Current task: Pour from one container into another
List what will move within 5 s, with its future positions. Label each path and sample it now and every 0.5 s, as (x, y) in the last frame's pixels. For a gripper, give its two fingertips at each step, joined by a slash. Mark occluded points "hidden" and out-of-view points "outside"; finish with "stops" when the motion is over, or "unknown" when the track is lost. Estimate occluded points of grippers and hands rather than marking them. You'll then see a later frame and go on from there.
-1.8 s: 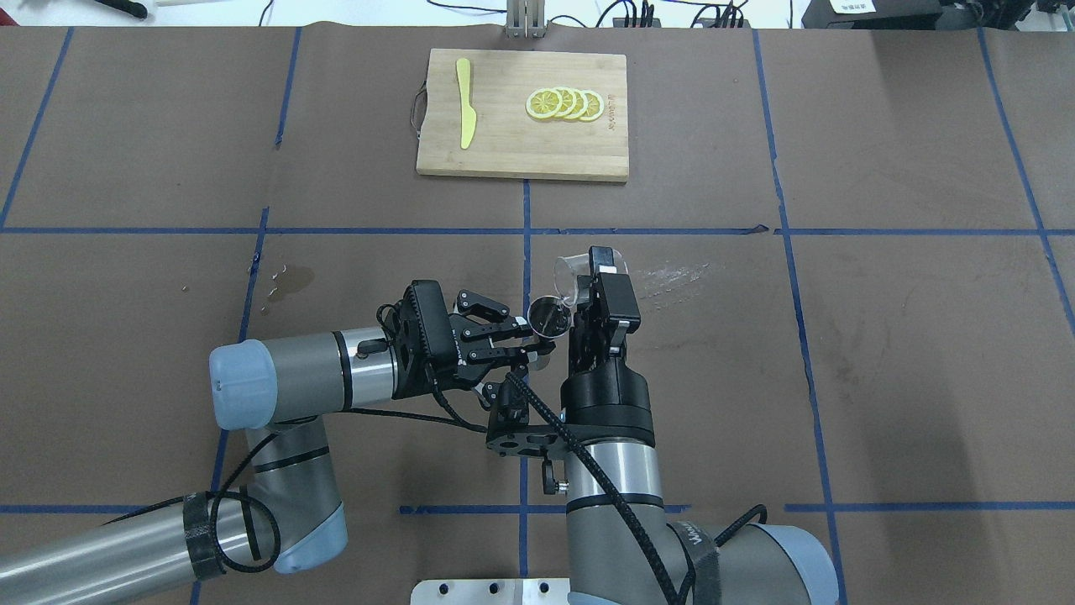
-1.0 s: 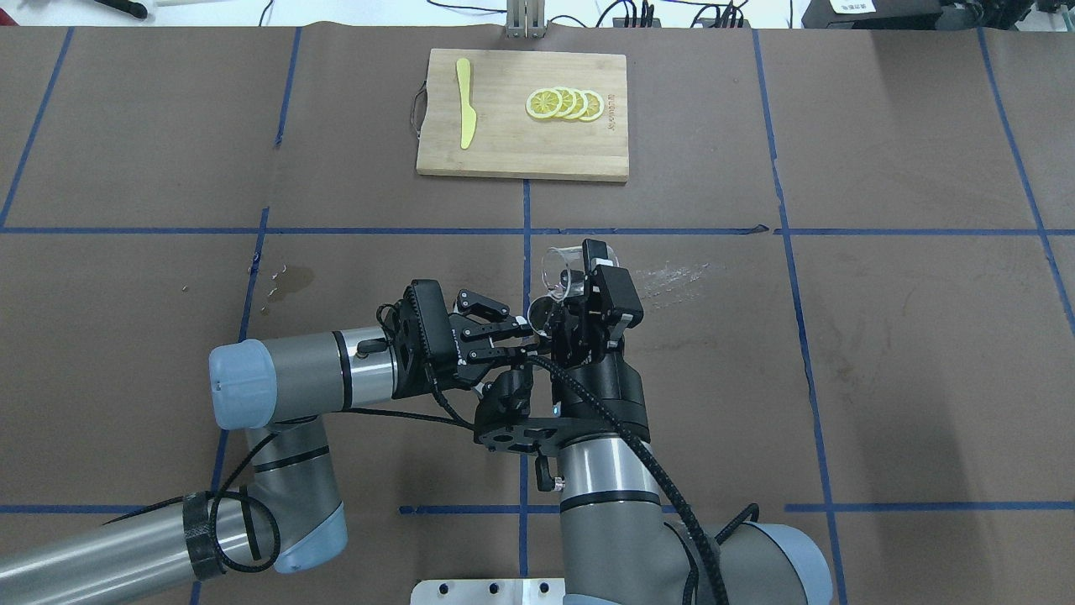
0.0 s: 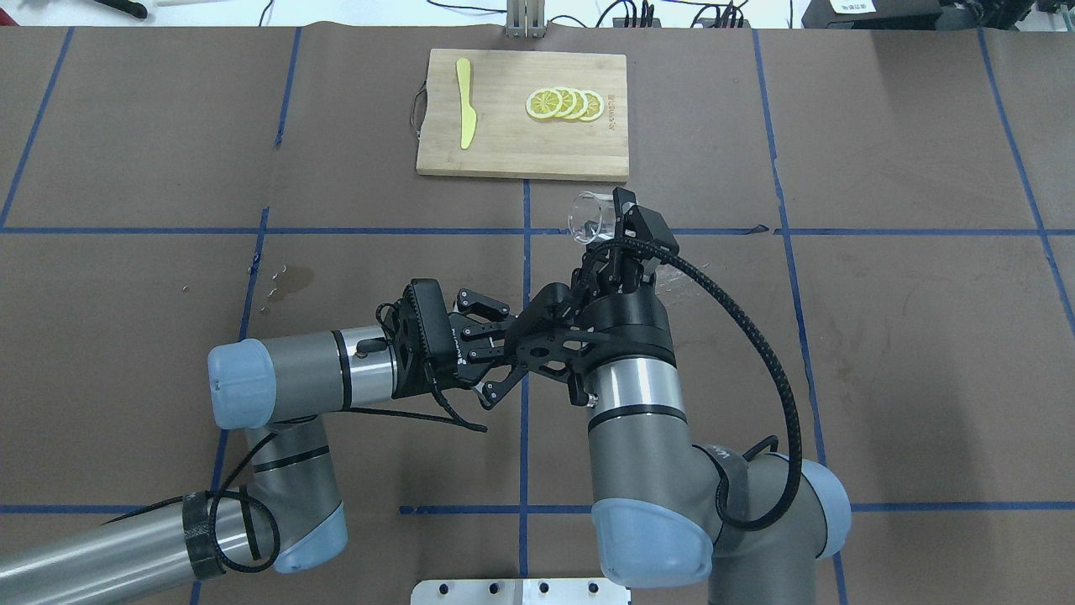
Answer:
steel jigger: (546, 329) (534, 308) (510, 257) (446, 246) (370, 254) (275, 280) (194, 268) (123, 236) (102, 236) (104, 251) (106, 265)
small clear glass cup: (598, 218) (627, 190) (638, 178) stops
robot's left gripper: (548, 329)/(554, 345) (539, 308)/(545, 324) (514, 262)/(521, 276) (458, 245)/(465, 258) (382, 258)/(389, 271) (298, 278)/(305, 290) (194, 297)/(202, 308) (132, 239)/(143, 246) (103, 221)/(116, 227) (117, 249)/(130, 254) (117, 263)/(130, 267)
robot's right gripper: (595, 217)/(620, 187) (625, 191)/(651, 161) (634, 182)/(660, 151) stops

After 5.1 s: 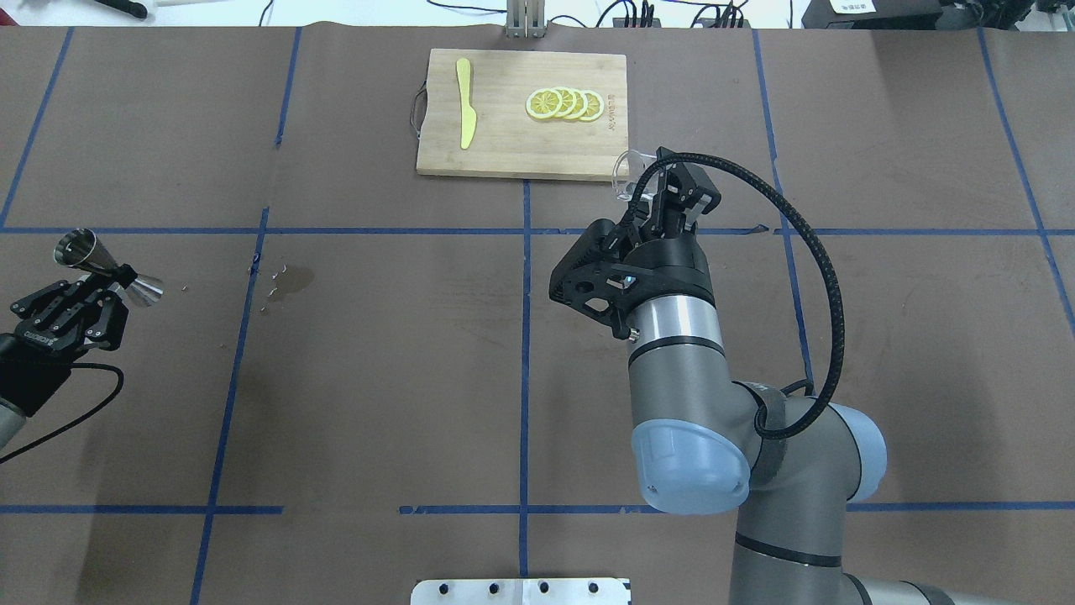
steel jigger: (106, 267) (113, 279) (131, 289) (147, 294) (163, 299) (176, 303) (180, 308) (182, 313) (182, 317) (184, 321) (188, 328)
robot's left gripper: (117, 265)/(131, 269) (124, 277)/(138, 280) (142, 286)/(156, 289) (168, 289)/(182, 293) (176, 295)/(190, 299) (187, 302)/(200, 307) (190, 306)/(203, 310) (193, 313)/(205, 317) (189, 316)/(202, 320) (191, 320)/(204, 324) (196, 327)/(208, 331)

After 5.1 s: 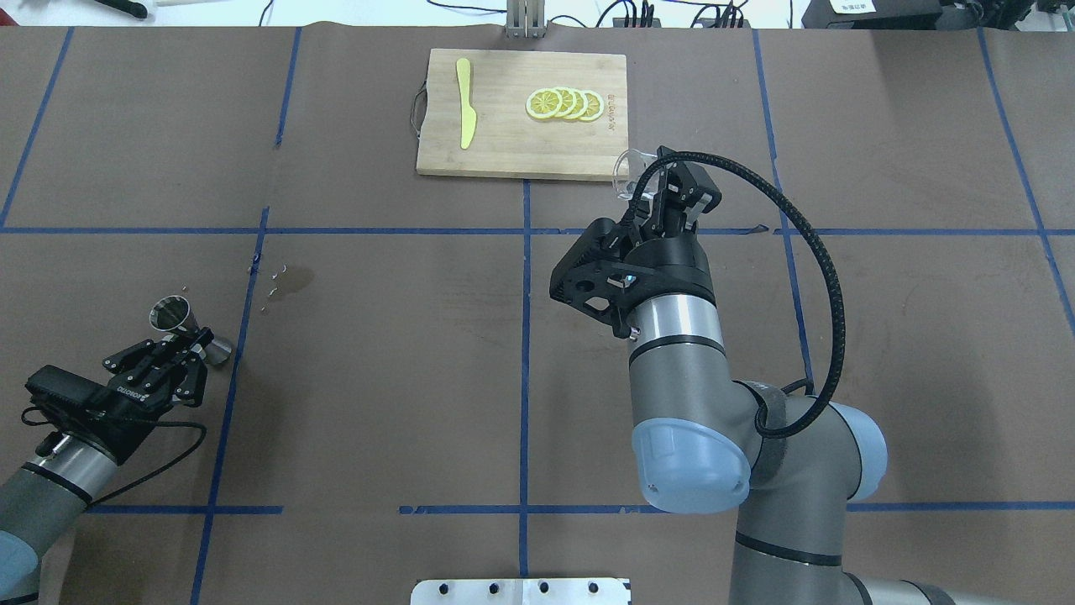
robot's left gripper: (196, 328)/(209, 332) (199, 332)/(211, 336) (199, 333)/(212, 337) (199, 333)/(212, 338) (200, 336)/(212, 340) (202, 341)/(214, 346) (201, 342)/(216, 348) (190, 340)/(221, 351) (164, 333)/(220, 353) (161, 324)/(218, 343) (143, 311)/(202, 335)

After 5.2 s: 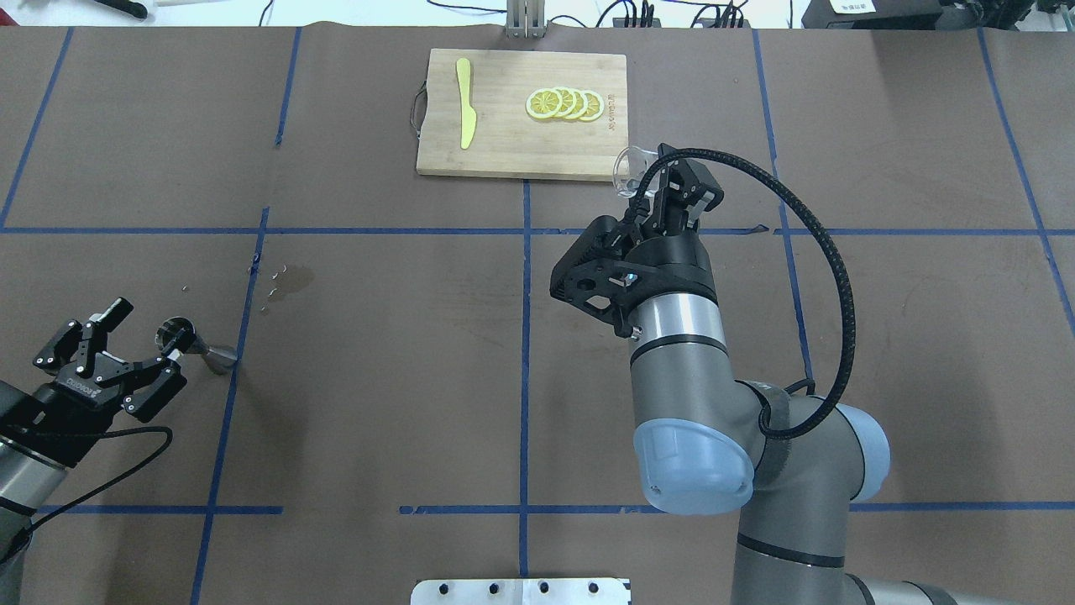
robot's left gripper: (130, 301)/(190, 329) (89, 253)/(147, 292) (24, 198)/(81, 245) outside/(24, 190) outside/(4, 181) outside outside outside outside outside outside

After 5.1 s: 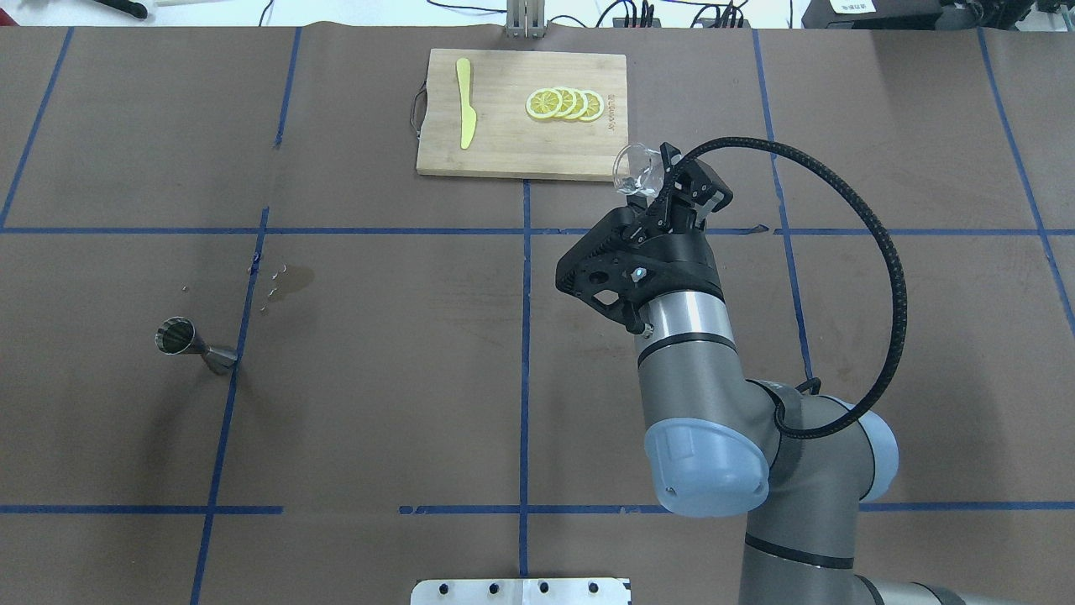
small clear glass cup: (642, 171) (683, 188) (724, 206) (779, 233) (809, 261) (836, 290) (837, 310) (833, 323) (829, 334) (831, 339) (835, 343)
robot's right gripper: (635, 176)/(667, 146) (656, 183)/(693, 156) (707, 203)/(749, 182) (755, 232)/(798, 219) (785, 255)/(824, 251) (811, 277)/(848, 277) (810, 297)/(845, 298) (810, 308)/(844, 309) (805, 321)/(839, 322) stops

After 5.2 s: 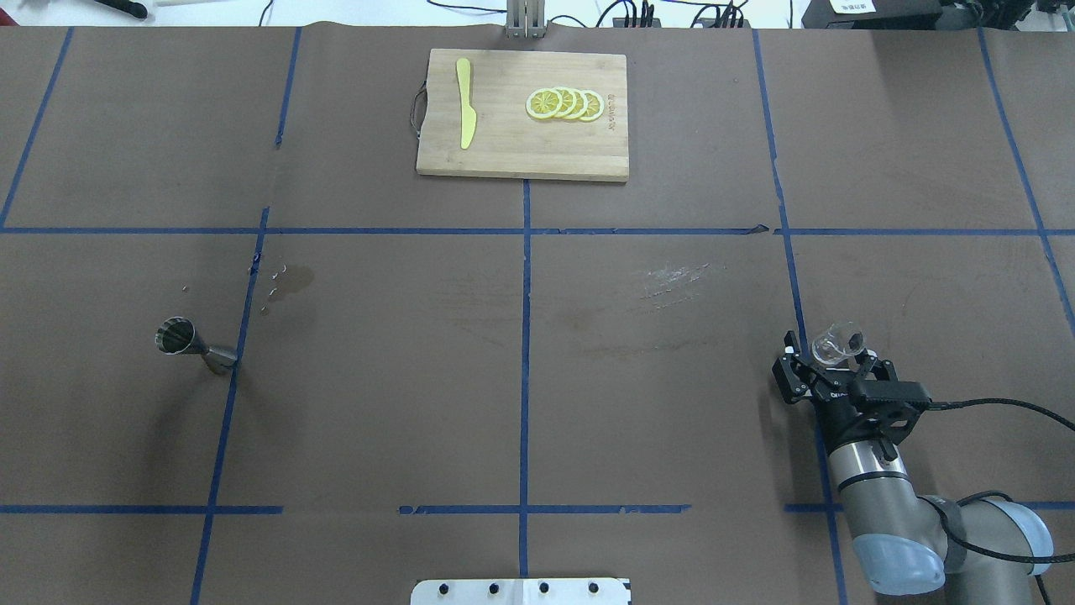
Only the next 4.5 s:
robot's right gripper: (791, 331)/(848, 334) (784, 331)/(844, 335) (787, 328)/(848, 331) (794, 326)/(856, 329) (797, 320)/(861, 322) (796, 296)/(865, 296) (834, 238)/(905, 234) (933, 203)/(1004, 192) outside outside

